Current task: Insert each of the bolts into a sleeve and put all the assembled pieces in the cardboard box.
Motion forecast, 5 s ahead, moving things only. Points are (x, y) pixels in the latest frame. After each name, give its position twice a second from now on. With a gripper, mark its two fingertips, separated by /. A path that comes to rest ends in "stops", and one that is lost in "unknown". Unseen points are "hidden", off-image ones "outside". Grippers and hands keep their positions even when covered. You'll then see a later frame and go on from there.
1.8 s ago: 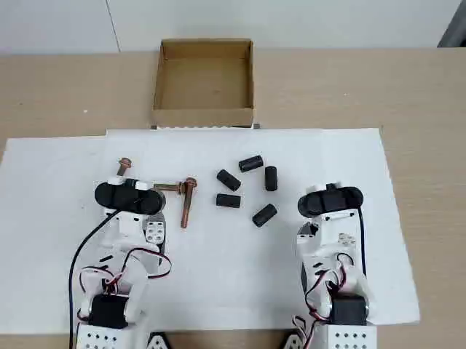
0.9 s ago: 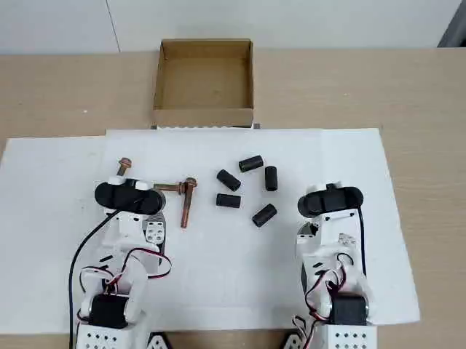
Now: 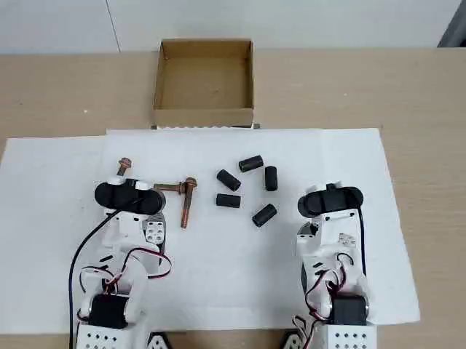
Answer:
left gripper: (143, 198)/(149, 198) (143, 198)/(149, 198) (134, 194)/(140, 195) (125, 187)/(131, 188) (125, 174)/(131, 175) (111, 169)/(117, 169) (104, 170)/(113, 170) (109, 172)/(121, 173) (113, 175)/(129, 175) stops
right gripper: (317, 204)/(312, 205) (317, 204)/(312, 205) (317, 204)/(312, 205) (317, 204)/(312, 205) (317, 204)/(312, 205) (323, 201)/(317, 202) (331, 184)/(321, 183) (313, 170)/(298, 170) (279, 164)/(260, 167) (279, 174)/(261, 177) (280, 177)/(265, 179)

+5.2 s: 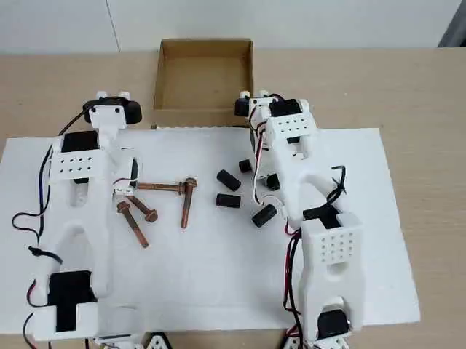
black cylindrical sleeve: (273, 178) (292, 173) (310, 167) (314, 172) (314, 173) (314, 173) (314, 173) (314, 173) (314, 173) (318, 163) (325, 171)
copper-coloured flange bolt: (161, 187) (161, 187) (161, 187) (161, 187) (161, 187) (161, 187) (161, 187) (163, 186) (163, 186) (163, 163) (164, 155)
left gripper: (114, 175)/(131, 176) (122, 170)/(137, 177) (130, 165)/(142, 178) (141, 170)/(145, 187) (152, 174)/(153, 193) (160, 178)/(160, 196) (165, 180)/(164, 196) (168, 182)/(167, 193) (169, 182)/(168, 191) (168, 159)/(168, 168) (167, 144)/(172, 151)
right gripper: (280, 177)/(267, 179) (299, 171)/(285, 172) (317, 165)/(303, 165) (321, 170)/(307, 170) (321, 172)/(307, 172) (321, 172)/(307, 172) (321, 172)/(307, 172) (321, 172)/(307, 172) (321, 172)/(307, 172) (326, 162)/(311, 162) (333, 171)/(317, 172)

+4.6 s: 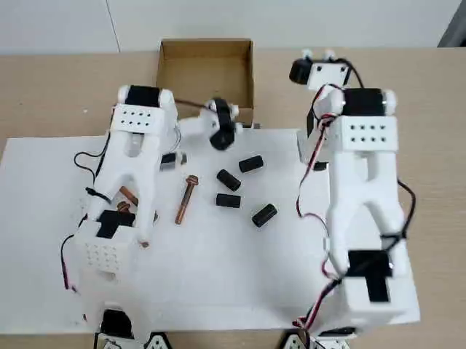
black cylindrical sleeve: (320, 160) (327, 174) (332, 186) (318, 193) (297, 195) hidden (210, 217) (213, 217) stops
copper-coloured flange bolt: (162, 158) (165, 154) (166, 153) (160, 167) (162, 180) (176, 189) (185, 195) (188, 195) (198, 202) (211, 219) (214, 221)
left gripper: (167, 153)/(168, 162) (167, 142)/(173, 148) (165, 137)/(175, 140) (155, 155)/(166, 156) (153, 168)/(166, 165) (163, 178)/(176, 171) (170, 184)/(184, 175) (173, 185)/(186, 177) (184, 193)/(198, 186) (195, 210)/(211, 208) (192, 208)/(215, 220)
right gripper: (328, 159)/(312, 159) (335, 174)/(318, 175) (341, 187)/(323, 188) (327, 190)/(309, 192) (288, 195)/(272, 200) (248, 203)/(234, 212) (215, 209)/(202, 222) (218, 208)/(204, 222) stops

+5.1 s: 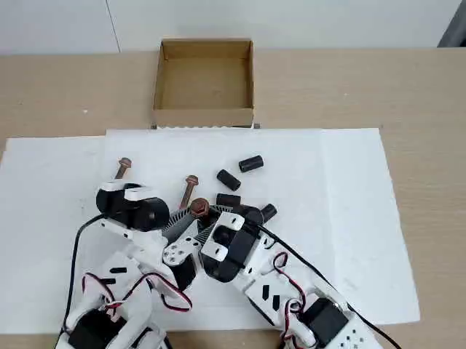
black cylindrical sleeve: (213, 219) (225, 213) (238, 207) (250, 200) (257, 184) (242, 95) (229, 70) hidden hidden (244, 83) (244, 83)
copper-coloured flange bolt: (214, 222) (228, 217) (241, 212) (253, 206) (259, 192) (244, 104) (232, 79) hidden hidden (243, 91) (243, 91)
left gripper: (191, 208)/(216, 222) (168, 202)/(190, 211) (144, 196)/(163, 200) (125, 192)/(142, 192) (125, 197)/(142, 197) (129, 195)/(146, 195) stops
right gripper: (219, 210)/(205, 224) (232, 206)/(217, 217) (245, 201)/(230, 211) (257, 195)/(241, 203) (264, 182)/(248, 188) (250, 95)/(234, 100) (237, 70)/(223, 74) (232, 74)/(215, 80) (234, 78)/(216, 85) (232, 109)/(216, 118) (229, 145)/(216, 156)

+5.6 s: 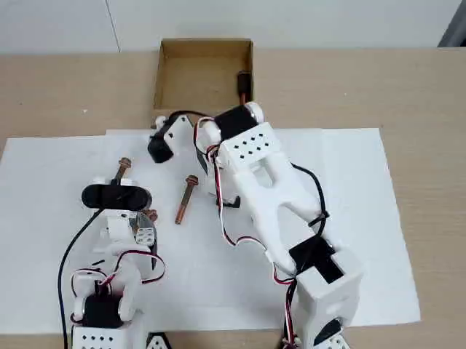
black cylindrical sleeve: (228, 201) hidden hidden hidden hidden hidden (324, 184) (331, 216) (332, 223) (333, 228) (333, 228)
left gripper: (130, 194)/(147, 194) (130, 194)/(147, 194) (130, 194)/(147, 194) (130, 194)/(147, 194) (130, 194)/(147, 194) (129, 194)/(147, 194) (125, 192)/(143, 192) (118, 187)/(136, 188) (134, 179)/(152, 181) (154, 173)/(173, 177) (174, 184)/(192, 190)
right gripper: (229, 177)/(219, 193) (230, 183)/(221, 198) (230, 189)/(223, 203) (231, 191)/(225, 205) (241, 180)/(232, 192) (284, 171)/(270, 177) (333, 186)/(315, 187) (339, 217)/(322, 217) (340, 219)/(322, 218) stops

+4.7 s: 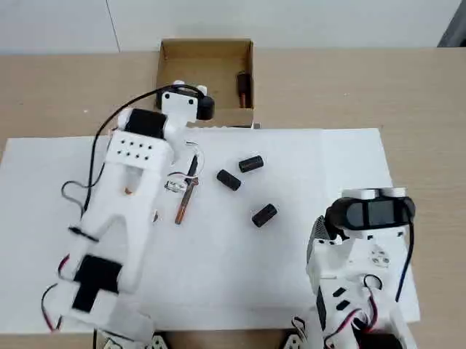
copper-coloured flange bolt: (186, 199) (186, 199) (184, 199) (183, 198) (177, 186) (162, 173) (154, 180) (151, 201) (159, 191) (185, 195) (193, 193)
black cylindrical sleeve: (333, 228) (333, 228) (333, 228) (333, 228) (335, 227) hidden hidden (323, 207) (258, 198) (219, 217) (216, 220)
left gripper: (169, 177)/(187, 182) (177, 188)/(194, 195) (179, 190)/(192, 196) (181, 189)/(191, 194) (176, 175)/(186, 180) (162, 157)/(172, 160) (152, 166)/(163, 167) (146, 193)/(158, 192) (146, 184)/(159, 177) (170, 188)/(183, 180) (177, 185)/(190, 175)
right gripper: (341, 221)/(323, 219) (341, 221)/(323, 219) (341, 221)/(323, 219) (341, 221)/(323, 219) (342, 220)/(324, 217) (343, 218)/(325, 219) (339, 211)/(321, 214) (331, 200)/(314, 203) (266, 194)/(248, 201) (225, 209)/(209, 220) (222, 211)/(206, 223)

